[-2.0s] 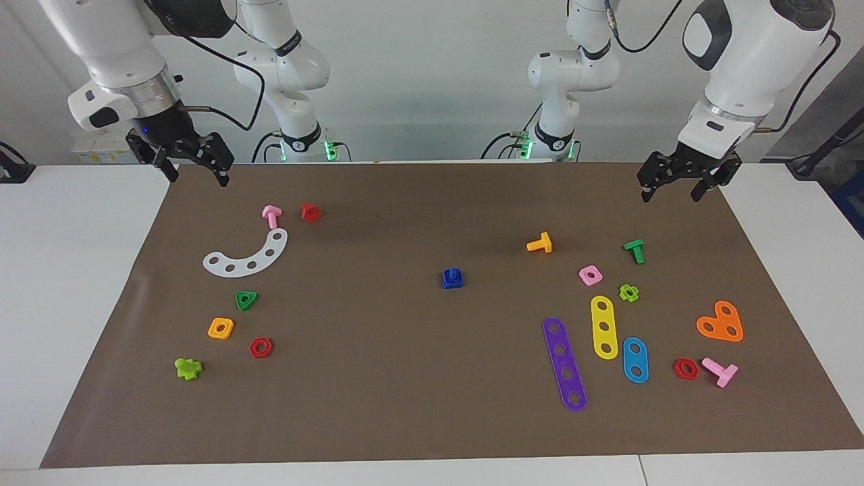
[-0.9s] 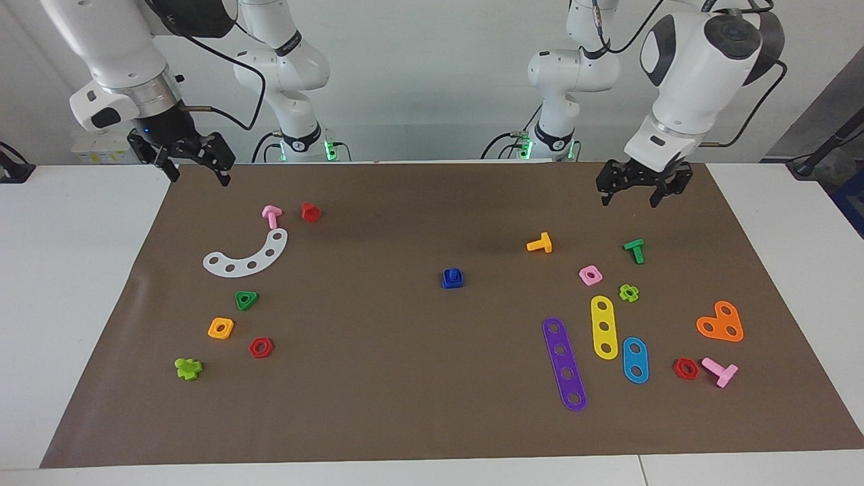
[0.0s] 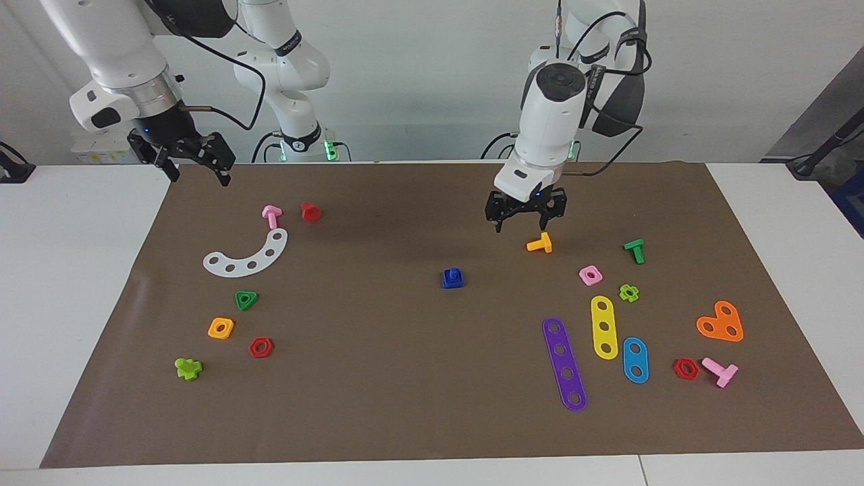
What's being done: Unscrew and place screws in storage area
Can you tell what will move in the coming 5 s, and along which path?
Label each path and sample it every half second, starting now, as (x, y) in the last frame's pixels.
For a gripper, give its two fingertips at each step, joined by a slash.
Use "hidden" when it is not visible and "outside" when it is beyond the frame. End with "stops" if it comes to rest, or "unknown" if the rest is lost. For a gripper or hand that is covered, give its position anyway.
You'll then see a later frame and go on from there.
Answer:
blue square nut: (452, 277) (452, 277) (452, 277) (452, 277) (452, 277) (452, 277) (452, 275) (454, 275) (455, 275) (459, 273) (497, 277)
robot's left gripper: (484, 239)/(524, 236) (447, 264)/(482, 260) (436, 274)/(468, 270) (437, 279)/(466, 276) (439, 279)/(466, 277) (441, 279)/(465, 278) (444, 280)/(462, 278) (444, 280)/(462, 279) (445, 280)/(463, 278) (447, 275)/(465, 273) (492, 280)/(511, 279)

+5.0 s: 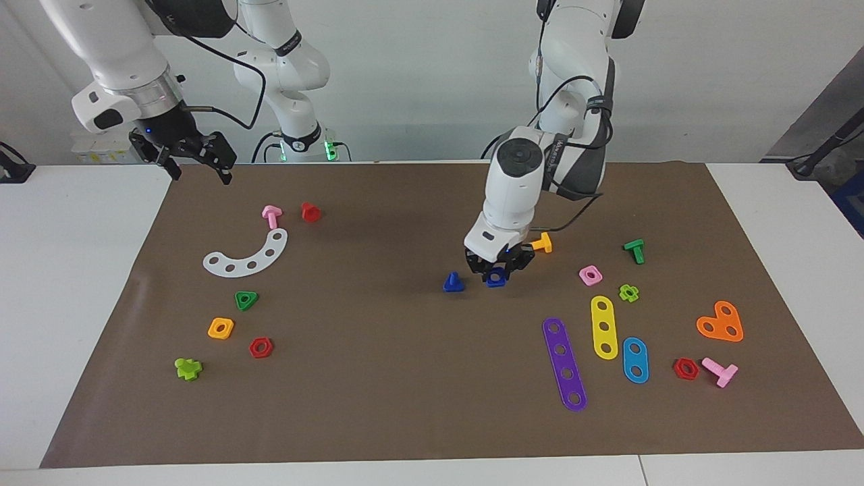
blue square nut: (495, 277) (545, 286) (547, 296) stops
blue triangular-head screw: (454, 282) (454, 282) (454, 282) (454, 282) (454, 282) (454, 282) (454, 282) (454, 282) (444, 282) (354, 285) (283, 296)
robot's left gripper: (489, 280)/(509, 278) (536, 283)/(555, 284) (540, 282)/(578, 284) (600, 258)/(643, 257) (655, 222)/(699, 220) (663, 210)/(709, 206) (653, 211)/(698, 207) (634, 211)/(677, 208) (637, 206)/(681, 203) (658, 188)/(704, 185) (655, 200)/(700, 196)
robot's right gripper: (179, 176)/(226, 181) (178, 183)/(226, 187) (297, 207)/(343, 208) (399, 245)/(441, 244) (438, 267)/(476, 264) (442, 277)/(472, 274) (444, 281)/(461, 279) (447, 281)/(457, 280) (448, 281)/(455, 280) (338, 278)/(347, 278) (271, 296)/(279, 296)

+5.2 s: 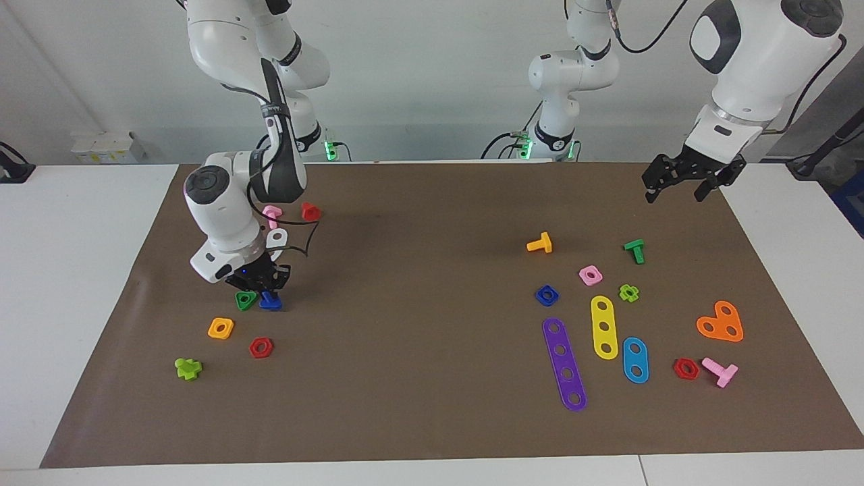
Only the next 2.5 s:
robot's right gripper: (265, 297)/(273, 296) (274, 297)/(282, 296) (255, 298)/(288, 295) (197, 241)/(240, 244) (163, 176)/(211, 182) (170, 175)/(219, 181)

